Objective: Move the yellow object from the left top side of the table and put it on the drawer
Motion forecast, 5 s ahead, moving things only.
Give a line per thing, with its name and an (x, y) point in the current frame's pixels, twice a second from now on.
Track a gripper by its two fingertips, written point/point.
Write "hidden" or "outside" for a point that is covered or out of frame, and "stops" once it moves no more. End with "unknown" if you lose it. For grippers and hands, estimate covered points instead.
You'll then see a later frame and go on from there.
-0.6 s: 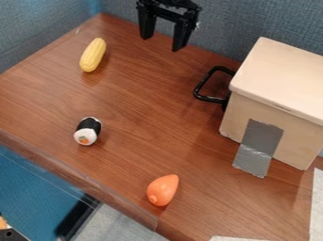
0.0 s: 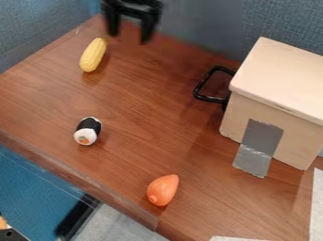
yellow toy corn cob: (93, 55) (93, 55) (93, 55) (93, 55) (93, 55) (93, 55) (92, 55) (89, 54) (108, 37) (169, 23) (229, 38)
black robot gripper: (113, 36)/(144, 43) (91, 41)/(122, 47) (70, 45)/(99, 51) (61, 47)/(90, 52) (67, 45)/(96, 50) (74, 42)/(105, 47) (78, 46)/(106, 51) (76, 61)/(97, 67) (94, 47)/(118, 52) (153, 35)/(179, 40) (209, 50)/(239, 57)

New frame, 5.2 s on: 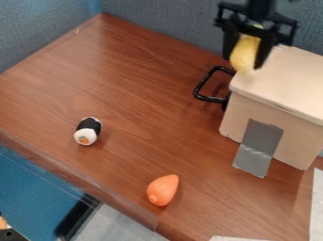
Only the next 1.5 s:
yellow toy corn cob: (247, 49) (259, 54) (271, 59) (272, 59)
black robot gripper: (226, 60)/(256, 69) (236, 62)/(271, 73) (246, 64)/(286, 76) (251, 27)/(298, 39)

